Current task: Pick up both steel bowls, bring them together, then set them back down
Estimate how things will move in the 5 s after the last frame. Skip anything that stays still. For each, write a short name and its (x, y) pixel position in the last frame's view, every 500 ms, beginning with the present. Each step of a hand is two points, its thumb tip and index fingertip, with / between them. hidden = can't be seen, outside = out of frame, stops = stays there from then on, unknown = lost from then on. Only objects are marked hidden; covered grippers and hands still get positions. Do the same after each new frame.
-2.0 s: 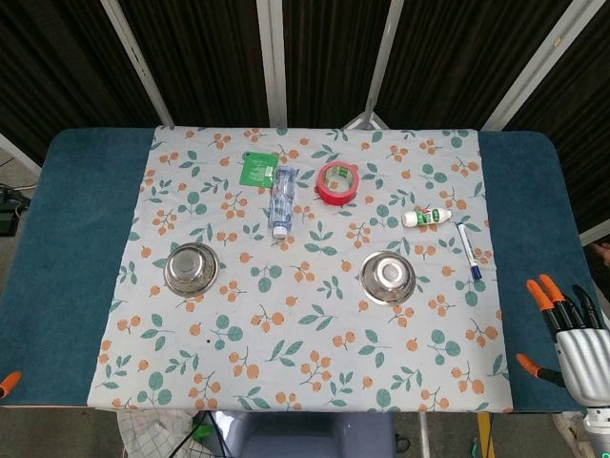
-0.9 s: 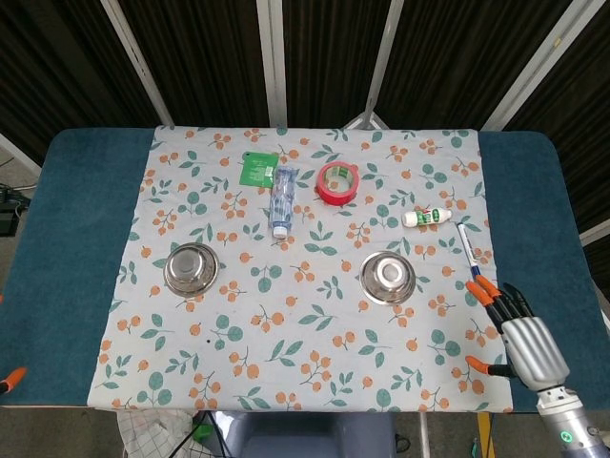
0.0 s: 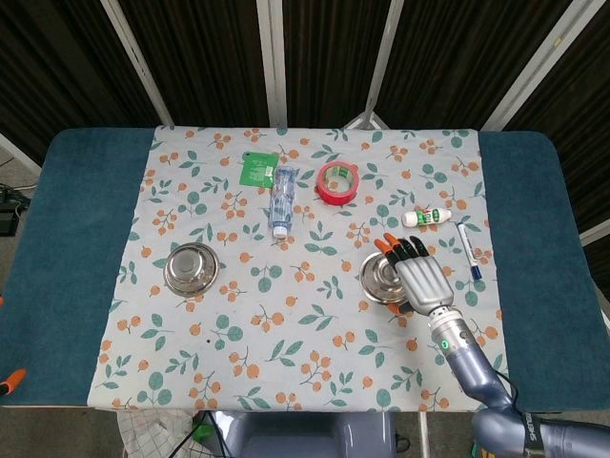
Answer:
steel bowl: (387, 278) (387, 278) (387, 280) (386, 282) (385, 279) (392, 271) (414, 261) (427, 254) (434, 249) (440, 246) (442, 242)
left robot hand: (24, 371)/(2, 300) (21, 371)/(0, 300) (25, 369)/(3, 300) (25, 368)/(3, 299) (35, 364)/(17, 293) (70, 342)/(61, 272) (125, 306)/(128, 243) (161, 292)/(170, 234) (186, 293)/(195, 237) (199, 295)/(208, 244) (203, 290)/(211, 243)
right robot hand: (388, 305)/(376, 241) (388, 302)/(377, 242) (385, 305)/(371, 252) (382, 306)/(370, 255) (381, 305)/(370, 255) (387, 299)/(378, 246) (408, 291)/(399, 233) (420, 284)/(413, 225) (426, 280)/(420, 221) (431, 277)/(425, 217) (433, 273)/(429, 212)

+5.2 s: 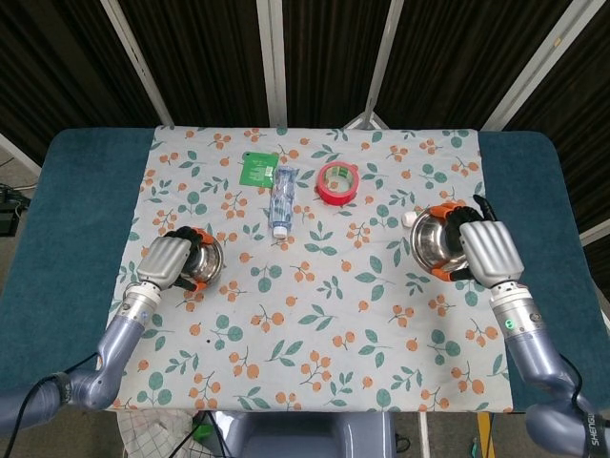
steel bowl: (196, 260) (201, 237) (227, 234) (253, 249) (255, 252) (238, 242) (249, 251) (254, 253) (253, 253) (264, 260) (228, 238)
steel bowl: (442, 240) (404, 235) (354, 232) (326, 251) (309, 263) (314, 255) (307, 254) (301, 255) (301, 257) (298, 264) (338, 231)
left robot hand: (205, 285)/(212, 239) (213, 267)/(211, 212) (237, 265)/(231, 207) (262, 283)/(257, 223) (266, 286)/(260, 227) (249, 278)/(241, 220) (260, 286)/(253, 228) (266, 288)/(258, 231) (264, 288)/(258, 231) (274, 292)/(269, 236) (242, 273)/(236, 217)
right robot hand: (433, 271)/(431, 210) (395, 267)/(395, 202) (349, 261)/(344, 196) (323, 281)/(315, 216) (307, 293)/(298, 228) (310, 283)/(304, 219) (300, 283)/(298, 220) (294, 284)/(293, 222) (295, 286)/(293, 224) (291, 294)/(287, 231) (331, 263)/(331, 199)

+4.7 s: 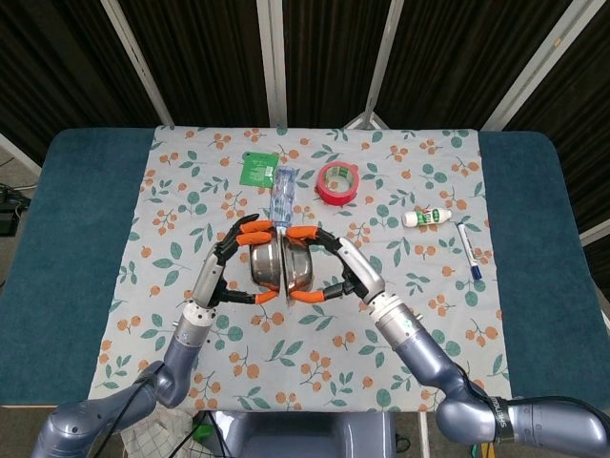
steel bowl: (266, 261) (204, 233) (150, 248) (147, 252) (188, 252) (221, 254) (236, 256) stops
steel bowl: (298, 264) (356, 221) (377, 231) (388, 238) (394, 242) (399, 243) (392, 248) (389, 255) stops
left robot hand: (275, 293)/(271, 237) (219, 268)/(214, 213) (163, 274)/(163, 224) (160, 274)/(161, 228) (202, 273)/(204, 230) (233, 276)/(238, 233) (253, 281)/(261, 230) (262, 280)/(270, 220) (184, 258)/(186, 190) (91, 284)/(88, 210) (38, 347)/(24, 275)
right robot hand: (292, 295)/(287, 232) (349, 253)/(349, 191) (374, 261)/(362, 205) (387, 267)/(371, 215) (392, 268)/(376, 220) (396, 269)/(382, 222) (394, 274)/(378, 225) (388, 274)/(372, 215) (429, 245)/(434, 175) (478, 275)/(488, 203) (498, 338)/(498, 270)

